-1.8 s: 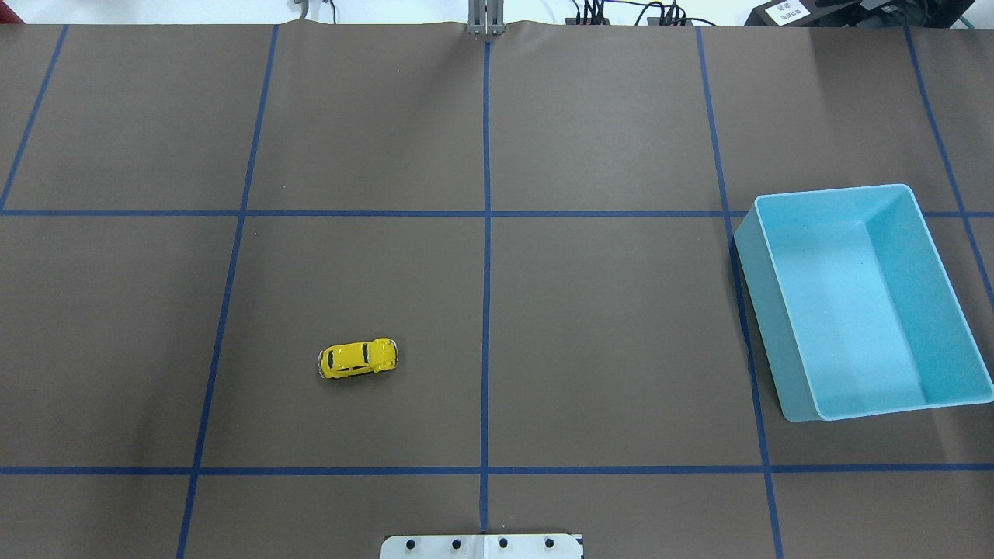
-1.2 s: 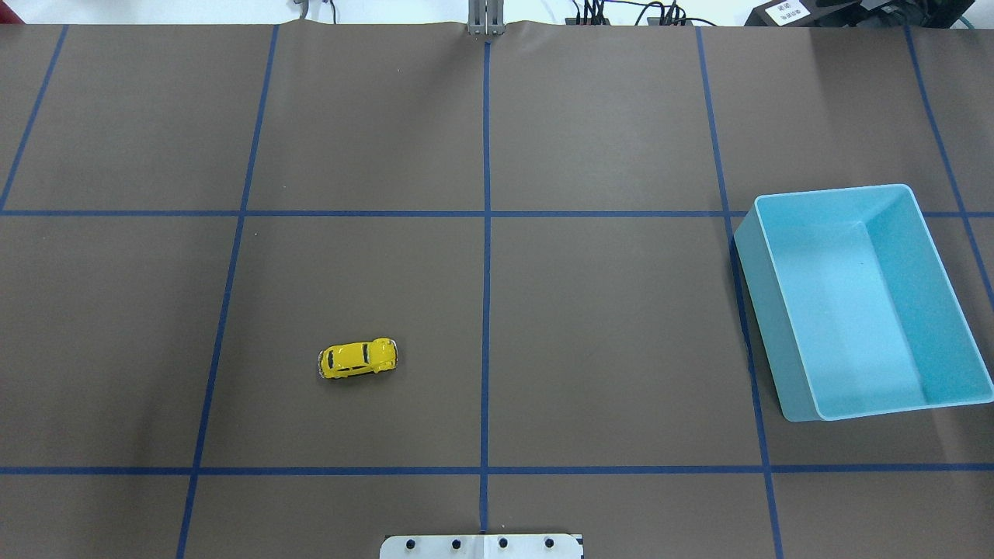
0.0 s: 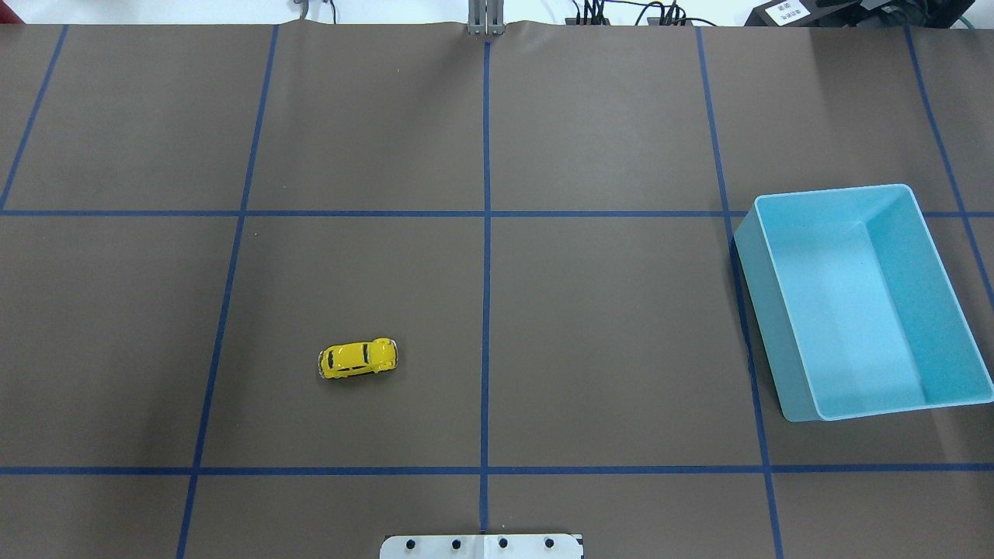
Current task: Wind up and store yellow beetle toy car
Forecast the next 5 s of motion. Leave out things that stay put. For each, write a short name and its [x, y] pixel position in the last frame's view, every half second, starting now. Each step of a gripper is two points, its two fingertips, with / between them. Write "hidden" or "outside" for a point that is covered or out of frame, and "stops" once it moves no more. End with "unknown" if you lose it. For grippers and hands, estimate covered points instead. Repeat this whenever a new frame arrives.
robot's left gripper: outside outside outside/[30, 204] [184, 200]/[212, 246] [326, 287]/[341, 344] [356, 309]/[364, 370] [367, 307]/[363, 366] [373, 318]/[374, 373] [374, 330]/[374, 374] [381, 334]/[380, 377] [384, 332]/[383, 384]

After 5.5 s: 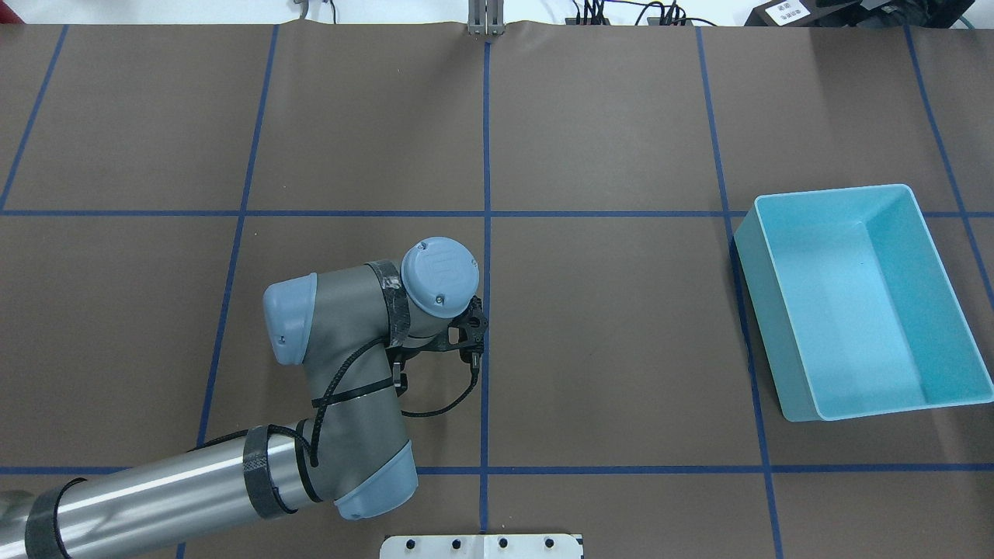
yellow beetle toy car: hidden hidden [353, 351] [298, 302] [243, 254] [241, 249] [245, 250] stops
robot's left gripper: [385, 331]/[384, 382] [383, 344]/[384, 376] [372, 337]/[376, 368] [314, 275]/[314, 307] [268, 235]/[265, 266] [255, 238]/[251, 268] [264, 240]/[259, 268] [273, 238]/[268, 266] stops

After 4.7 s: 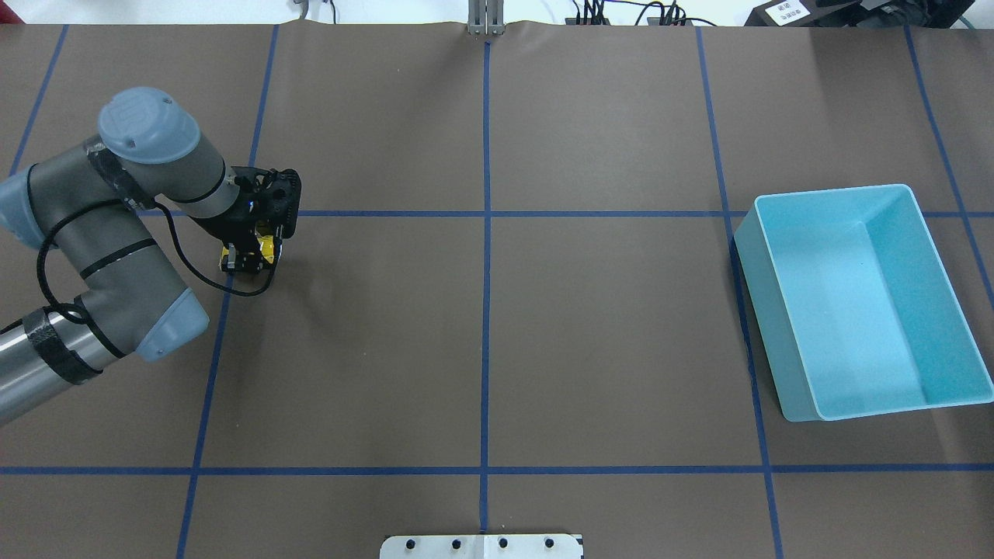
yellow beetle toy car: [250, 253] [249, 257] [244, 261] [231, 267] [215, 270] [196, 274] [181, 281] [166, 285] [153, 287] [144, 287] [138, 287]
robot's left gripper: [274, 239]/[269, 267] [273, 243]/[268, 271] [269, 248]/[264, 275] [258, 254]/[253, 281] [242, 259]/[236, 286] [225, 261]/[218, 288] [210, 268]/[202, 296] [195, 271]/[187, 299] [184, 276]/[175, 303] [174, 276]/[164, 304] [169, 276]/[159, 304]

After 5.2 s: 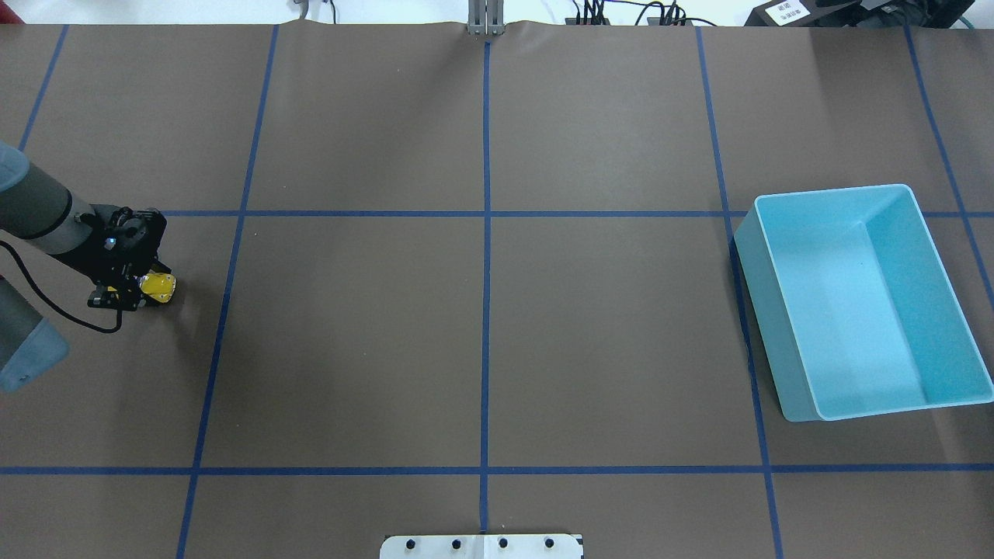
yellow beetle toy car: [138, 287] [222, 294] [409, 310] [585, 324] [688, 331] [700, 332] [712, 333] stops
robot's left gripper: [169, 276]/[159, 304] [165, 254]/[146, 305] [155, 244]/[139, 296] [95, 205]/[92, 256] outside/[17, 194] outside outside outside outside stops
robot's right gripper: outside outside outside outside outside [989, 156]/outside [848, 212]/[899, 173] [773, 289]/[795, 224] [732, 307]/[735, 244] [727, 335]/[726, 276] [734, 356]/[730, 298]

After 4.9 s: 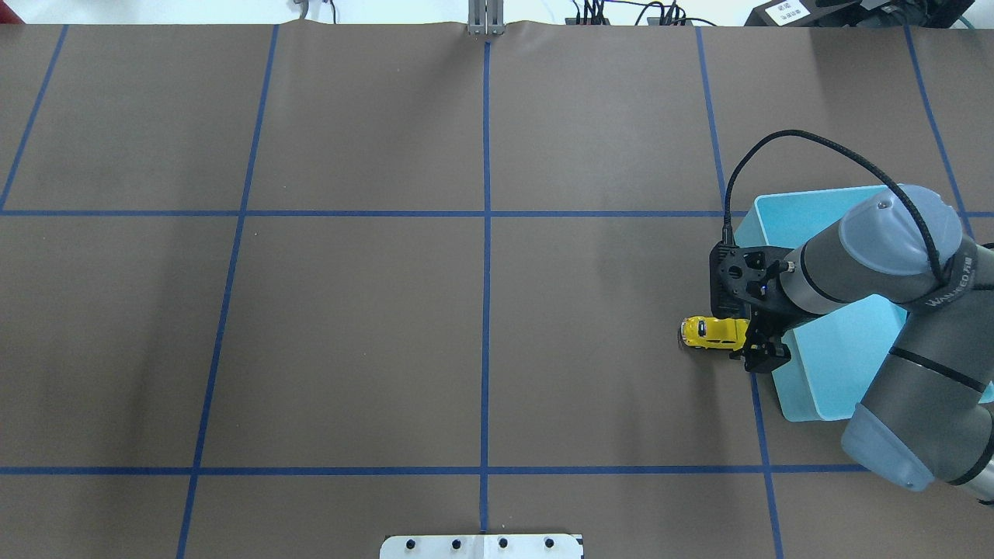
yellow beetle toy car: [719, 334] [719, 334] [719, 334] [719, 334] [718, 334] [702, 316] [692, 265] [776, 236] [865, 262] [884, 275] [859, 285]
robot's right gripper: [733, 355]/[730, 297] [730, 360]/[727, 304] [725, 364]/[722, 308] [723, 364]/[720, 309] [721, 362]/[718, 310] [709, 345]/[707, 318] [679, 273]/[680, 243] [783, 257]/[779, 225] [878, 279]/[866, 248] [891, 288]/[879, 262] [859, 300]/[849, 275]

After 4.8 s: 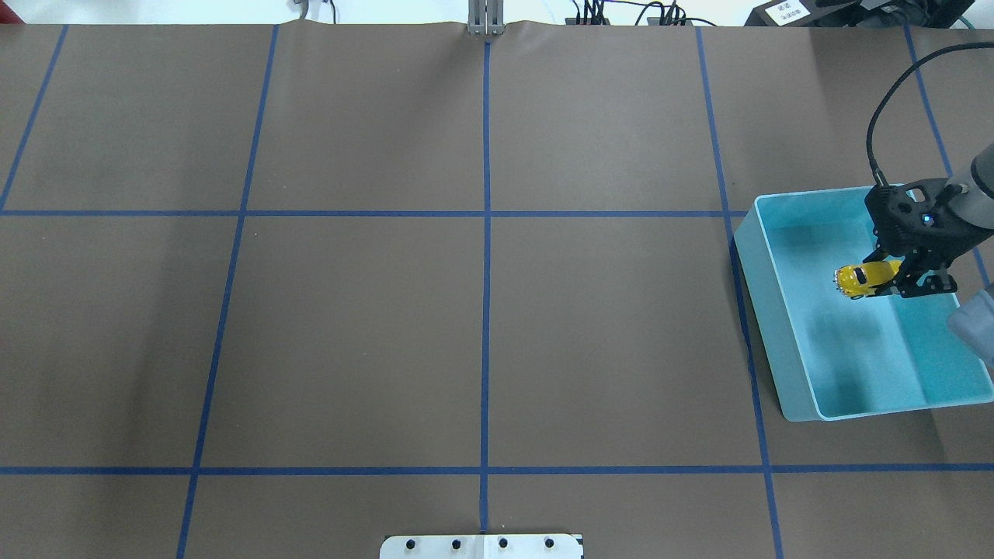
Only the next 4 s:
yellow beetle toy car: [873, 278] [840, 295] [834, 300] [831, 304] stops
robot's right gripper: [877, 293]/[865, 267] [843, 310]/[833, 285] [846, 321]/[828, 274] [874, 275]/[873, 222] [946, 142]/[992, 113] outside outside outside outside

